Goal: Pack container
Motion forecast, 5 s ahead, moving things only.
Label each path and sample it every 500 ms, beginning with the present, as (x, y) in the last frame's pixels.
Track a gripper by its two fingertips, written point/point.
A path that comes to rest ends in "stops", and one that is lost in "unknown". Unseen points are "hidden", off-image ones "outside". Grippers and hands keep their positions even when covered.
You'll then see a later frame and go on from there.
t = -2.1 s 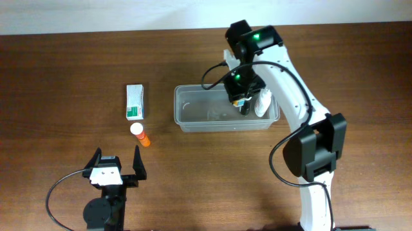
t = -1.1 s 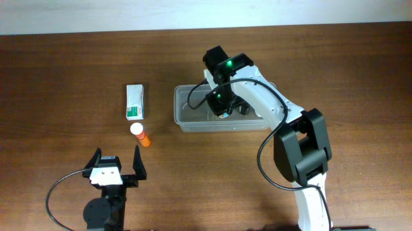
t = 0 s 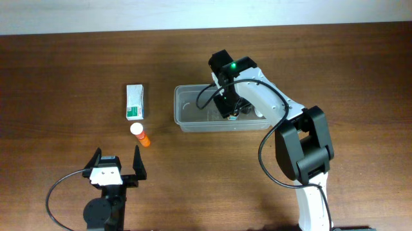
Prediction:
small gold-lidded jar: (232, 112) (232, 112) (232, 112) (232, 112) (232, 112) (233, 112) (234, 112) (238, 111) (242, 108) stops
dark bottle with white cap: (247, 103) (247, 103) (247, 103) (247, 103) (247, 103) (247, 103) (248, 103) (250, 102) (254, 100) stops
robot's right gripper: (225, 115)/(237, 110) (219, 109)/(232, 104) (212, 110)/(221, 107) (217, 110)/(218, 110) (218, 113)/(218, 113) (223, 113)/(223, 113) (224, 112)/(224, 112) (228, 111)/(228, 111) (231, 109)/(231, 109) (233, 107)/(234, 107) (231, 100)/(233, 99)

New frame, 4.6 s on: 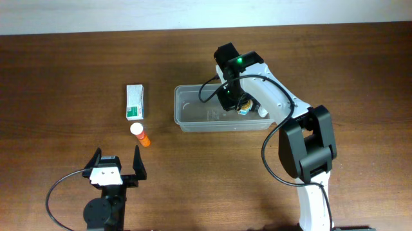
robot's left gripper: (101, 149)/(136, 147) (101, 149)/(136, 147) (101, 149)/(136, 147) (101, 149)/(136, 147) (101, 149)/(136, 147) (101, 149)/(136, 147) (98, 142)/(135, 142) (94, 134)/(136, 139) (93, 100)/(136, 111) (91, 74)/(132, 83) (107, 87)/(139, 89)
robot's right gripper: (232, 107)/(234, 106) (230, 95)/(233, 94) (233, 70)/(264, 61) (292, 49)/(328, 51) (341, 63)/(375, 75) (350, 67)/(384, 80) stops

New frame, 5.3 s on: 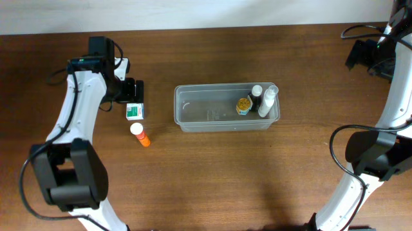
white and green box: (135, 102) (135, 102) (135, 102) (135, 102) (135, 102) (135, 102) (135, 102) (135, 102) (135, 102) (135, 102) (128, 79)
robot's left gripper: (111, 99)/(141, 98) (112, 96)/(142, 95) (117, 104)/(145, 103) (119, 107)/(146, 105) (118, 105)/(146, 104) (119, 105)/(147, 104) (124, 106)/(151, 106) (125, 106)/(150, 105) (130, 102)/(144, 102) (131, 102)/(143, 102) (125, 80)/(137, 80)

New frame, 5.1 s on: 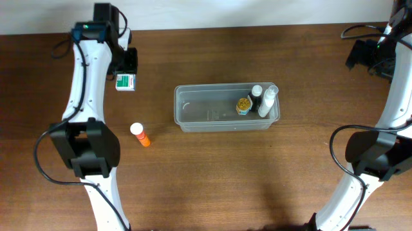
white and green box: (126, 71) (152, 72) (205, 91) (211, 94) (216, 98) (216, 105) (217, 111) stops
robot's left gripper: (122, 71)/(135, 70) (150, 70)/(162, 73) (205, 88)/(213, 97) (216, 87)/(220, 99) (217, 92)/(220, 103) (217, 100)/(219, 110) (216, 96)/(220, 115) (215, 64)/(231, 90) (175, 45)/(208, 60) (116, 79)/(156, 79) (114, 122)/(148, 115)

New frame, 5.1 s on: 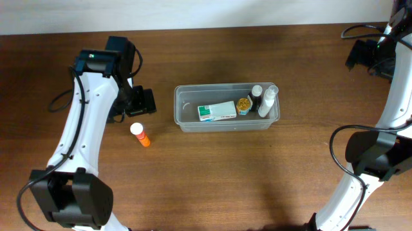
orange tube with white cap: (140, 135) (140, 135) (140, 135) (140, 135) (140, 135) (140, 135) (140, 134) (140, 121) (140, 81) hidden hidden
robot's left gripper: (115, 121)/(149, 114) (123, 139)/(154, 132) (128, 134)/(153, 128) (131, 136)/(150, 132) (134, 135)/(148, 131) (135, 135)/(146, 132) (136, 134)/(145, 132) (135, 123)/(143, 122) (143, 73)/(152, 72) (217, 67)/(226, 69) (245, 93)/(253, 95)

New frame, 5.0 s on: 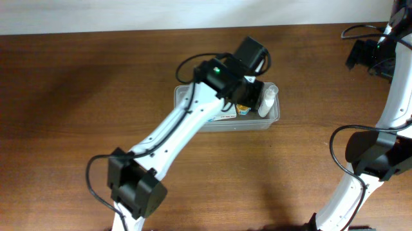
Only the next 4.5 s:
orange tube with white cap: hidden hidden hidden hidden (250, 112) hidden (247, 118) (236, 124) (232, 126) (232, 126)
robot's left gripper: (245, 93)/(253, 95) (248, 102)/(256, 104) (247, 107)/(254, 110) (248, 106)/(255, 108) (247, 108)/(254, 111) (244, 109)/(257, 113) (245, 108)/(258, 113) (248, 105)/(259, 109) (234, 97)/(260, 109) (179, 70)/(213, 77)

